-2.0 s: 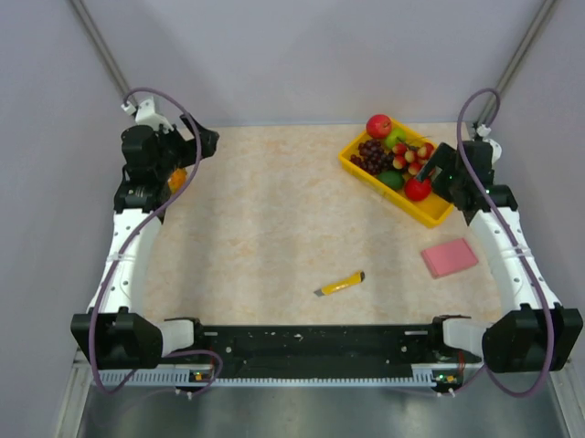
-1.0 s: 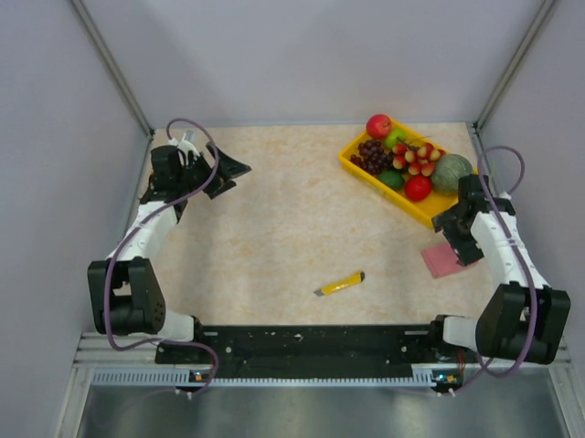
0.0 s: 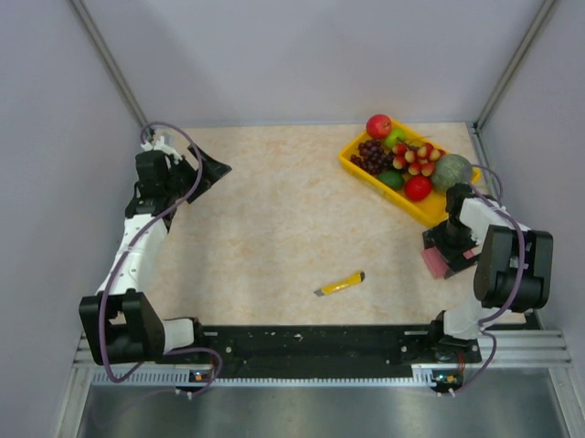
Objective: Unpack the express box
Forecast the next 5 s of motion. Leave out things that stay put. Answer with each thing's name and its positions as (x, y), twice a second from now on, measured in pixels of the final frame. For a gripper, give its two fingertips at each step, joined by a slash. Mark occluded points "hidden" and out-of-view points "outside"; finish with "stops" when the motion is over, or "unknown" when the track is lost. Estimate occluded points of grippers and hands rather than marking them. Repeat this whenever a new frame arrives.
pink box: (449, 258) (457, 255) (400, 194) (326, 209) (313, 227) (313, 226) (313, 226) (309, 226) (299, 223) (291, 223) (293, 223)
robot's left gripper: (210, 184)/(229, 168) (211, 182)/(229, 166) (216, 182)/(233, 166) (223, 202)/(239, 185) (248, 226)/(266, 212) (287, 224)/(292, 221) (294, 231)/(301, 227) (296, 228)/(296, 228) (290, 230)/(290, 230) (278, 233)/(278, 233) (264, 222)/(276, 213)
robot's right gripper: (429, 252)/(448, 277) (442, 247)/(456, 271) (388, 186)/(414, 202) (310, 223)/(335, 222) (299, 232)/(329, 229) (328, 223)/(343, 225) (331, 231)/(333, 231) (324, 232)/(325, 232) (311, 222)/(313, 222) (292, 221)/(293, 221) (305, 209)/(310, 209)

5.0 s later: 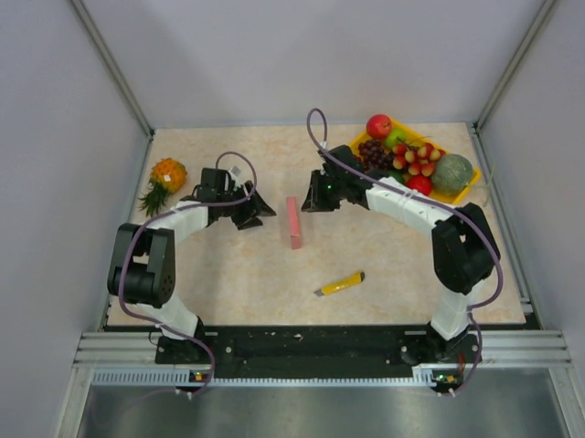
pink box: (293, 223) (293, 223) (290, 224) (278, 228) (272, 234) (270, 235) (270, 235) (270, 235) (272, 233) (274, 233) (282, 236)
robot's left gripper: (263, 223)/(275, 214) (284, 210)/(304, 203) (283, 224)/(299, 217) (271, 232)/(280, 222) (245, 239)/(262, 225) (249, 212)/(258, 205) (258, 212)/(264, 207) (260, 214)/(265, 210) (257, 219)/(259, 217) (252, 229)/(254, 227) (262, 252)/(264, 250)
robot's right gripper: (303, 209)/(308, 210) (328, 218)/(340, 220) (331, 221)/(343, 223) (331, 222)/(342, 224) (329, 224)/(340, 225) (288, 249)/(288, 249) (279, 253)/(279, 253) (277, 261)/(277, 261) (286, 255)/(286, 255) (298, 244)/(298, 244) (304, 227)/(304, 227)

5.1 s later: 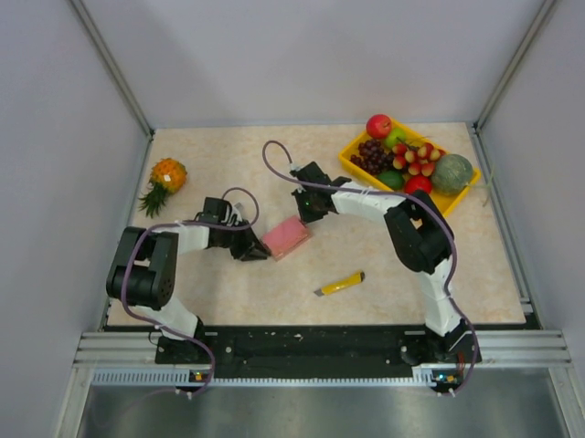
yellow utility knife: (340, 284) (340, 284) (340, 284) (340, 284) (340, 284) (340, 284) (340, 284) (340, 284) (339, 284) (339, 279) (328, 265)
robot's left gripper: (268, 256)/(270, 254) (267, 261)/(276, 258) (259, 230)/(273, 222) (267, 242)/(278, 234) (264, 252)/(277, 244) (239, 214)/(265, 205) (234, 220)/(259, 211) (233, 223)/(258, 215) (233, 224)/(258, 216) (236, 225)/(261, 217) (255, 225)/(275, 218)
robot's right gripper: (302, 222)/(302, 222) (308, 209)/(309, 209) (332, 228)/(332, 228) (305, 239)/(305, 239) (311, 234)/(313, 234) (330, 243)/(361, 249) (350, 272)/(366, 285) (351, 273)/(363, 285) (351, 273)/(361, 284) (352, 274)/(357, 279) (340, 251)/(346, 254)

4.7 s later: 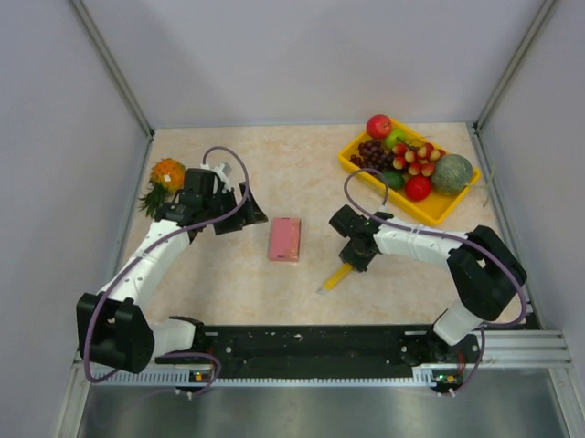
yellow utility knife: (338, 275) (318, 257) (298, 239) (289, 229) (287, 227) (285, 225) (286, 218) (290, 208) (294, 197) (295, 192) (296, 188)
robot's left gripper: (243, 226)/(266, 218) (269, 233)/(286, 228) (285, 237)/(298, 236) (291, 237)/(294, 237) (289, 230)/(291, 230) (288, 229)/(290, 229) (279, 221)/(290, 223) (293, 208)/(291, 212) (294, 210)/(291, 211) (300, 213)/(297, 214) (301, 214)/(300, 215)
robot's right gripper: (347, 262)/(353, 267) (321, 234)/(328, 237) (295, 216)/(300, 218) (293, 215)/(297, 216) (282, 205)/(293, 207) (277, 210)/(285, 211) (279, 193)/(286, 193) (287, 178)/(291, 175) (281, 180)/(282, 176) stops

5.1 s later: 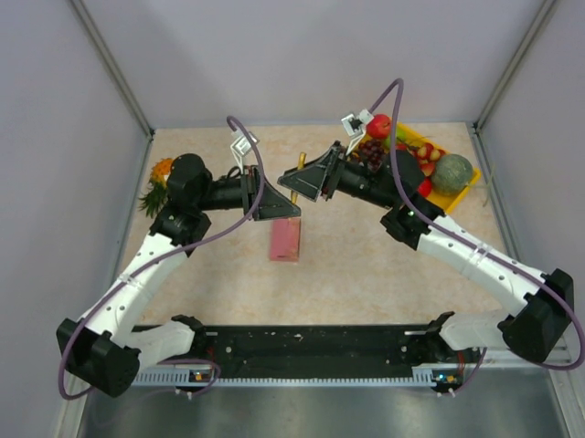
yellow utility knife: (297, 186) (283, 194) (278, 201) (284, 195) (289, 190) (290, 192) (291, 197) (291, 206) (293, 211) (293, 217) (293, 216)
robot's left gripper: (300, 209)/(301, 210) (285, 212)/(289, 214) (279, 215)/(284, 218) (274, 212)/(290, 218) (291, 223)/(296, 226) (289, 217)/(290, 220) (286, 222)/(286, 222) (284, 237)/(284, 237) (286, 238)/(286, 238) (286, 239)/(286, 239) (284, 231)/(286, 243)
robot's right gripper: (278, 179)/(284, 173) (288, 175)/(305, 174) (277, 182)/(286, 182) (280, 179)/(282, 179) (291, 165)/(292, 165) (288, 169)/(289, 169) (284, 182)/(295, 173) (297, 208)/(303, 195) (289, 221)/(294, 211) (285, 221)/(287, 216) (285, 219)/(285, 218)

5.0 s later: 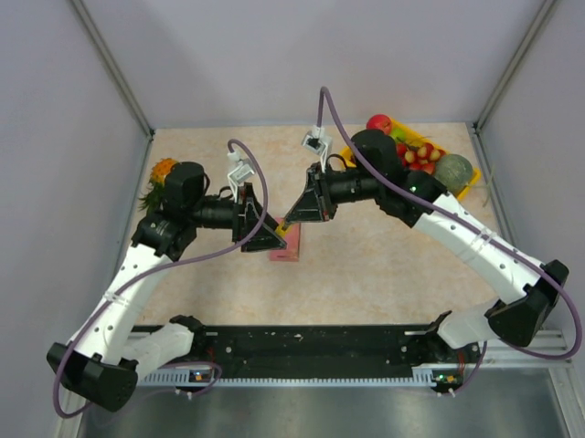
yellow utility knife: (293, 216) (318, 210) (327, 214) (322, 219) hidden hidden hidden hidden hidden hidden hidden
robot's left gripper: (283, 229)/(286, 243) (263, 224)/(285, 223) (261, 245)/(283, 236) (275, 252)/(287, 244) (271, 251)/(288, 239) (275, 245)/(281, 240) (277, 245)/(282, 241) (278, 245)/(282, 241) (278, 244)/(282, 241) (275, 247)/(286, 237) (281, 247)/(286, 240)
robot's right gripper: (285, 218)/(286, 218) (319, 208)/(320, 208) (319, 213)/(321, 212) (313, 219)/(315, 219) (310, 220)/(311, 220) (304, 212)/(305, 212) (305, 212)/(307, 212) (304, 213)/(306, 213) (302, 214)/(304, 214) (298, 219)/(300, 218) (301, 222)/(302, 222)

